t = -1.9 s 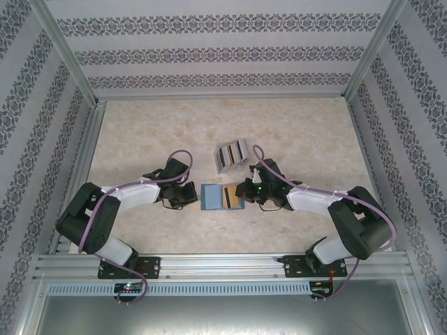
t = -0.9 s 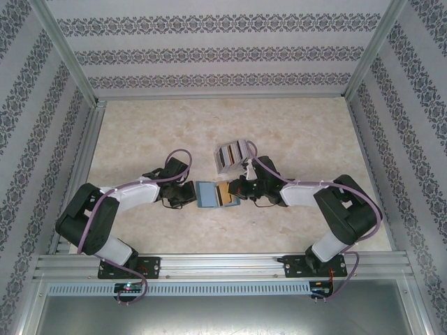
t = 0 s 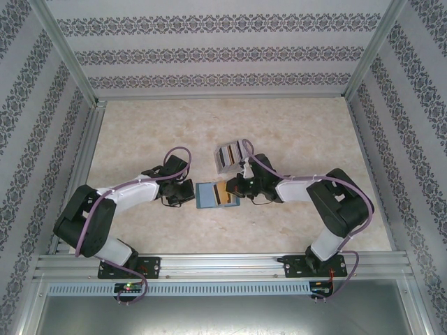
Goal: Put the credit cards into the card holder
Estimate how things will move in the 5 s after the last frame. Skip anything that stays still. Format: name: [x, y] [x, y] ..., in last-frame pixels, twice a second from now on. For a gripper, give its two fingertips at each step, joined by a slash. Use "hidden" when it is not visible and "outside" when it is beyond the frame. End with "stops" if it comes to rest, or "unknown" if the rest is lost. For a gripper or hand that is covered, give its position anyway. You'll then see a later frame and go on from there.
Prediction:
teal card holder wallet: [218, 195] [218, 195] [217, 195] [217, 195] [219, 195] [219, 195] [218, 195] [213, 193] [208, 191] [203, 189] [204, 189]
orange credit card with black stripe: [223, 193] [220, 193] [218, 193] [214, 194] [214, 195] [214, 195] [213, 194] [209, 193] [206, 192] [203, 191] hidden
robot's left gripper: [191, 198]/[192, 198] [192, 199]/[192, 198] [192, 199]/[193, 199] [193, 199]/[193, 199] [193, 199]/[194, 199] [194, 199]/[194, 199] [193, 199]/[194, 199] [192, 189]/[192, 189] [189, 178]/[189, 178] [198, 185]/[199, 185] [209, 192]/[215, 193]
robot's right gripper: [225, 190]/[225, 190] [221, 190]/[221, 190] [218, 191]/[218, 191] [213, 192]/[215, 192] [215, 191]/[221, 190] [217, 195]/[220, 195] [212, 195]/[215, 195] [232, 182]/[235, 183] [244, 197]/[248, 198] [238, 204]/[241, 205] [235, 203]/[238, 204]

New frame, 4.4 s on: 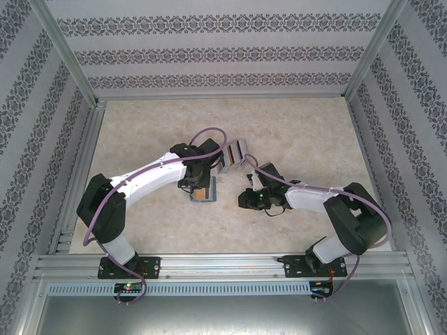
robot's left gripper: [196, 184]/[196, 184] [207, 192]/[211, 192] [215, 190]/[227, 191] [215, 179]/[229, 179] [182, 186]/[185, 185] [196, 184]/[197, 184] [207, 189]/[208, 189] [207, 190]/[208, 190] [209, 189]/[209, 189] [206, 188]/[207, 188] [192, 193]/[194, 192]
robot's right gripper: [239, 204]/[243, 204] [235, 203]/[238, 204] [234, 203]/[238, 203] [233, 202]/[237, 203] [229, 199]/[233, 200] [228, 199]/[232, 200] [226, 194]/[232, 196] [218, 188]/[226, 190] [213, 190]/[222, 193] [210, 186]/[214, 188] [210, 193]/[211, 193]

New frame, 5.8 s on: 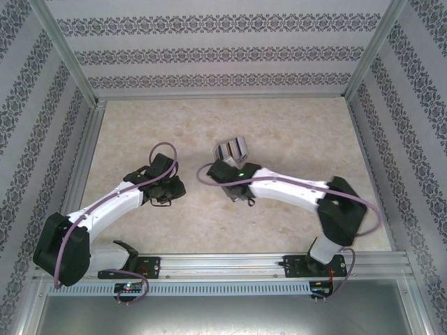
teal card holder wallet: [231, 190] hidden hidden [216, 200] [210, 201] [204, 202] [205, 198] [205, 198] stops
robot's left gripper: [179, 192]/[182, 191] [172, 198]/[175, 196] [178, 186]/[181, 185] [208, 172]/[210, 172] [202, 191]/[203, 191] [190, 205]/[192, 204] [196, 199]/[197, 199] [196, 199]/[197, 199] [196, 199]/[197, 199] [196, 199]/[197, 199] [201, 202]/[201, 201]
robot's right gripper: [240, 184]/[241, 184] [212, 200]/[218, 194] [216, 211]/[223, 207] [237, 208]/[240, 208] [225, 192]/[228, 193] [205, 187]/[208, 187] [220, 191]/[228, 187] [215, 205]/[223, 201] [209, 206]/[219, 202] [215, 203]/[218, 202] [218, 200]/[219, 200]

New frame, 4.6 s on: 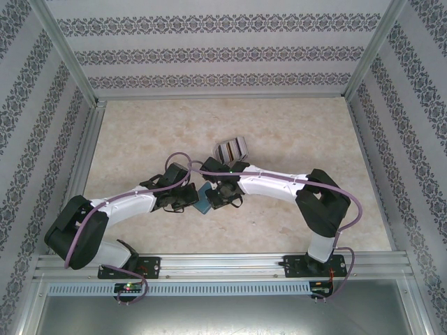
teal card holder wallet: [205, 198] [209, 199] [219, 199] [221, 198] [221, 199] [221, 199] [222, 199] [223, 198] stops
robot's left gripper: [196, 199]/[197, 199] [204, 204]/[205, 204] [220, 206]/[221, 206] [203, 199]/[207, 198] [206, 204]/[209, 203] [208, 203]/[210, 203] [208, 204]/[210, 203] [209, 206]/[211, 205] [211, 204]/[213, 204] stops
robot's right gripper: [215, 203]/[218, 202] [221, 198]/[222, 198] [237, 191]/[238, 191] [233, 191]/[236, 190] [235, 191]/[241, 189] [237, 192]/[243, 191] [238, 193]/[240, 193] [234, 195]/[234, 195] [226, 198]/[226, 198] [225, 195]/[225, 195] [226, 192]/[226, 192]

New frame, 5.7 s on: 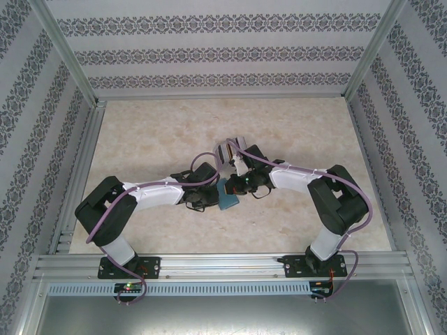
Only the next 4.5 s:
robot's left gripper: [214, 202]/[216, 202] [214, 202]/[216, 202] [214, 202]/[215, 202] [196, 179]/[205, 177] [137, 165]/[159, 156] [115, 173]/[141, 164] [118, 170]/[144, 166] [130, 161]/[154, 159] [133, 157]/[157, 157] [133, 157]/[157, 157]
robot's right gripper: [226, 192]/[226, 192] [225, 192]/[226, 192] [224, 192]/[225, 192] [232, 178]/[239, 176] [285, 148]/[305, 150] [302, 154]/[328, 160] [296, 157]/[321, 161] [289, 155]/[313, 156] stops

